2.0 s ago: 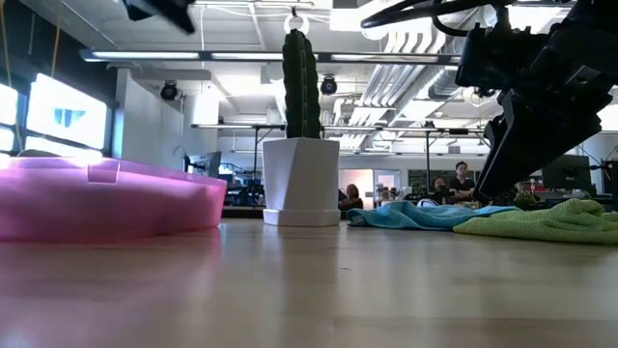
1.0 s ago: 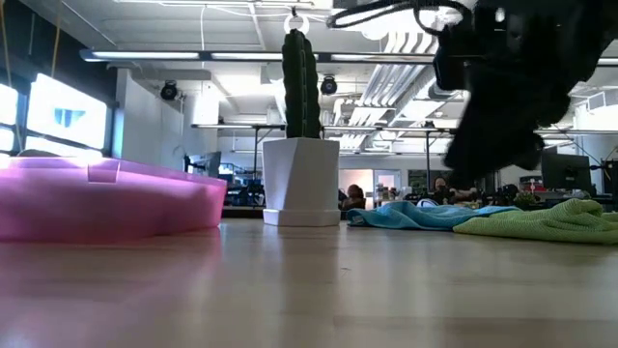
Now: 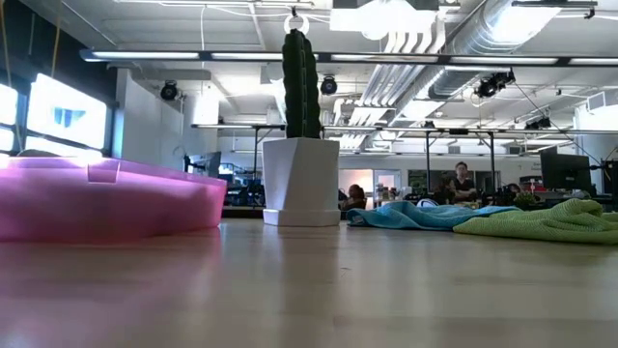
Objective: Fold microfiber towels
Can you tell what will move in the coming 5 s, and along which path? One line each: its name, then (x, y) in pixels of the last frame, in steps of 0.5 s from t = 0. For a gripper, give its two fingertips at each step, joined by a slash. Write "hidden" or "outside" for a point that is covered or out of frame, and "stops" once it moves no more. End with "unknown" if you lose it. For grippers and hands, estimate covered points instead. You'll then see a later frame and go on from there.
yellow microfiber towel: hidden hidden hidden (598, 237) (555, 236) (541, 235) (541, 235) (541, 235) (541, 235) (540, 233) (545, 223)

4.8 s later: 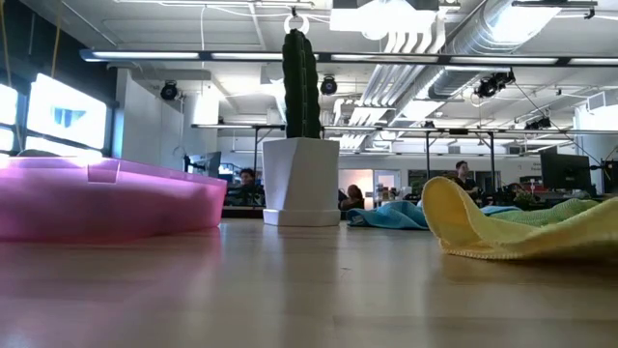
yellow microfiber towel: (539, 229) (555, 215) (552, 189) (541, 172) (541, 162) (525, 159) (440, 136) (393, 113) (381, 117) (372, 135) (345, 164)
robot's left gripper: outside outside outside (552, 82)/(588, 64) (474, 149)/(497, 156) (426, 191)/(427, 192) (284, 57)/(284, 57) (230, 8)/(230, 8) (237, 26)/(237, 26) (272, 31)/(272, 31) (236, 83)/(236, 83)
robot's right gripper: outside outside outside outside outside outside outside outside outside (515, 25)/(515, 25) outside

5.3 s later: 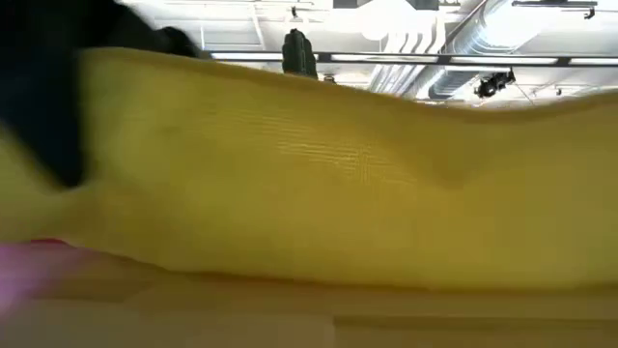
yellow microfiber towel: (328, 182) (323, 192) (335, 213) (354, 224) (354, 223) (347, 225) (349, 223) (348, 232) (344, 237) (339, 240) (332, 244)
robot's left gripper: (89, 151)/(89, 151) outside (169, 193)/(169, 193) (194, 213)/(194, 213) (191, 213)/(191, 213) (191, 212)/(191, 212) (219, 184)/(219, 184) (203, 190)/(193, 200) (216, 179)/(203, 190) (214, 223)/(201, 235) (173, 238)/(149, 249)
robot's right gripper: outside outside (587, 145)/(587, 145) (533, 174)/(533, 174) (534, 186)/(534, 186) (552, 176)/(537, 165) (542, 225)/(532, 215) (547, 217)/(537, 206) (605, 168)/(601, 165) outside outside

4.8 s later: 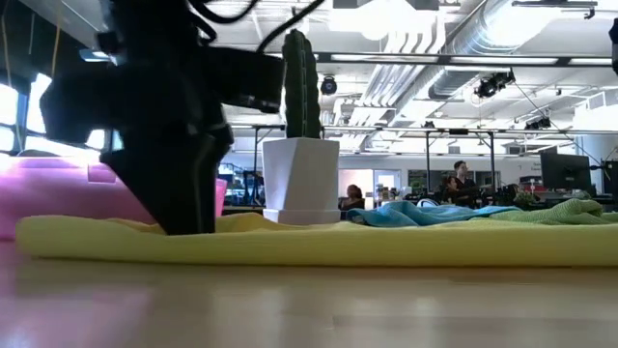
yellow microfiber towel: (336, 242) (326, 247) (316, 253) (310, 257) (305, 260) (381, 261) (462, 253) (477, 214) (474, 207) (461, 233) (452, 259)
robot's left gripper: (195, 231)/(179, 244) (190, 202)/(159, 208) (215, 197)/(191, 207) (179, 235)/(151, 247) (189, 237)/(160, 248) (173, 212)/(140, 219) (132, 177)/(79, 179) (96, 159)/(16, 156) (42, 144)/outside (46, 143)/outside (100, 142)/(7, 135)
robot's right gripper: outside outside outside (594, 240)/outside (559, 240)/(571, 254) outside outside (532, 70)/(532, 70) (411, 141)/(411, 141) (369, 121)/(375, 131) outside/(421, 53)

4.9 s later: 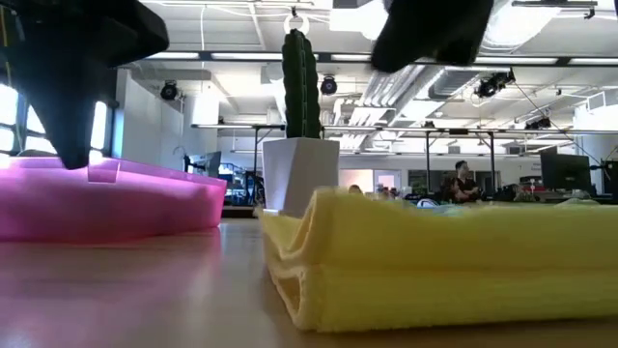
yellow microfiber towel: (452, 259) (452, 259) (452, 259) (447, 257) (444, 255) (444, 255) (444, 255) (444, 255) (436, 251) (398, 238) (395, 241)
robot's left gripper: (74, 143)/outside (296, 94)/(288, 62) (407, 186)/(428, 186) (240, 190)/(236, 198) (153, 159)/(162, 144) (177, 168)/(179, 161) (305, 127)/(311, 87) (276, 100)/(271, 29) (251, 93)/(235, 10) (275, 104)/(275, 38) (294, 122)/(304, 74)
robot's right gripper: outside/(381, 65) (556, 130)/(534, 127) (574, 249)/(543, 248) (581, 270)/(548, 269) (499, 204)/(471, 207) (479, 146)/(470, 173) outside (568, 181)/(560, 209) outside (525, 242)/(510, 244) (534, 118)/(515, 135)

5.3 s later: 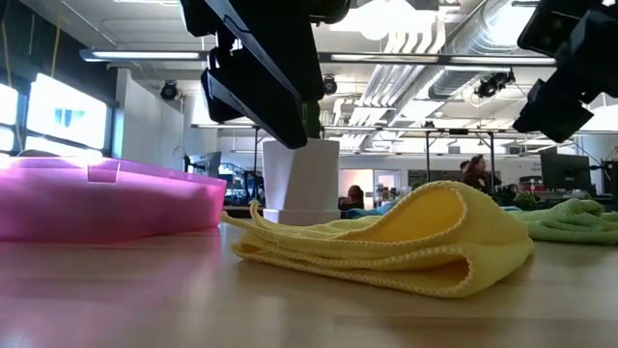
yellow microfiber towel: (394, 244) (394, 244) (394, 244) (394, 244) (394, 244) (399, 244) (422, 246) (395, 234) (270, 199) (204, 175) (147, 155)
pink plastic tray: (104, 198) (104, 198) (104, 198) (104, 198) (104, 198) (104, 198) (104, 198) (104, 198) (104, 198) (99, 199) (90, 199)
robot's left gripper: (300, 125)/(313, 79) (313, 128)/(329, 91) (339, 124)/(360, 98) (303, 155)/(329, 133) (309, 211)/(350, 189) (324, 246)/(371, 220) (356, 251)/(386, 241) (374, 243)/(376, 242) (280, 142)/(280, 142) (200, 128)/(200, 128) (132, 109)/(132, 109)
robot's right gripper: (536, 99)/(516, 126) (543, 83)/(521, 115) (548, 101)/(531, 134) (548, 101)/(531, 134) (548, 101)/(531, 134) (549, 105)/(532, 137) (550, 108)/(533, 140) (552, 112)/(535, 143) (553, 118)/(536, 148) (557, 129)/(540, 157) (558, 134)/(541, 161)

